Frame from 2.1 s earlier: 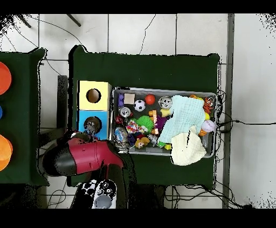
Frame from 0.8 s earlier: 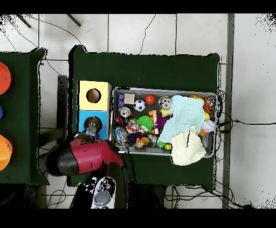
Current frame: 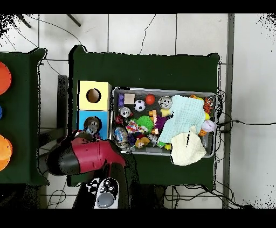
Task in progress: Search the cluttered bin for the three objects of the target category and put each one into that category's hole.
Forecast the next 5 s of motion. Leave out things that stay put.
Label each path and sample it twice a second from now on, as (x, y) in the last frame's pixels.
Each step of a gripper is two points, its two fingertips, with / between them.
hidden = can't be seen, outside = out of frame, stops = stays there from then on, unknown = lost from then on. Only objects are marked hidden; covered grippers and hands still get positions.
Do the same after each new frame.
gripper: (90, 130)/(98, 132) (89, 126)/(98, 129) (87, 125)/(97, 127) (88, 124)/(97, 127) (88, 125)/(96, 127) (92, 126)/(92, 126) (91, 126)/(91, 126) (92, 128)/(92, 128) (91, 127)/(91, 127) (91, 126)/(91, 126) (93, 123)/(93, 123)

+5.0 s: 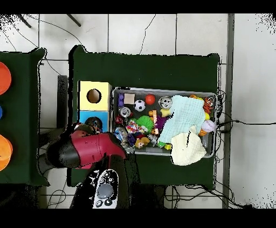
gripper: (93, 123)/(93, 123) (100, 120)/(100, 120) (100, 120)/(100, 120) (92, 120)/(100, 121) (92, 119)/(100, 121) (96, 119)/(96, 119) (101, 116)/(101, 116) (114, 115)/(114, 115) (115, 115)/(121, 117) (111, 118)/(120, 120) (110, 124)/(119, 127)

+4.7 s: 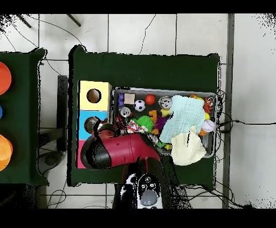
gripper: (110, 120)/(119, 122) (110, 125)/(118, 129) (114, 121)/(120, 128) (132, 117)/(136, 125) (144, 118)/(147, 126) (128, 123)/(131, 131) (117, 122)/(121, 130) (118, 121)/(121, 129) (119, 122)/(123, 130) (124, 124)/(127, 132) (126, 124)/(128, 132)

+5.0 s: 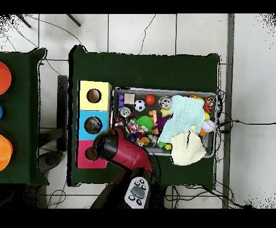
clear plastic bottle with blue label: hidden (121, 136) (121, 136) (121, 136) (121, 136) (121, 135) (124, 132) (123, 132) (121, 132) (120, 133) (116, 133)
gripper: (126, 125)/(128, 133) (125, 130)/(128, 138) (127, 133)/(129, 141) (130, 133)/(132, 141) (126, 134)/(129, 142) (124, 131)/(127, 139) (123, 130)/(125, 137) (114, 133)/(116, 138) (114, 136)/(114, 136) (113, 137)/(113, 137) (109, 138)/(109, 138)

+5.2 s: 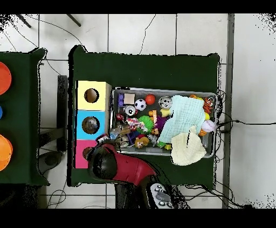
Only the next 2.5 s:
clear plastic bottle with blue label: (115, 133) (110, 136) (109, 126) (101, 120) (86, 125) (79, 128)
gripper: (109, 139)/(109, 139) (106, 144)/(106, 144) (109, 133)/(109, 133) (100, 127)/(100, 127) (83, 134)/(83, 134) (79, 138)/(79, 138)

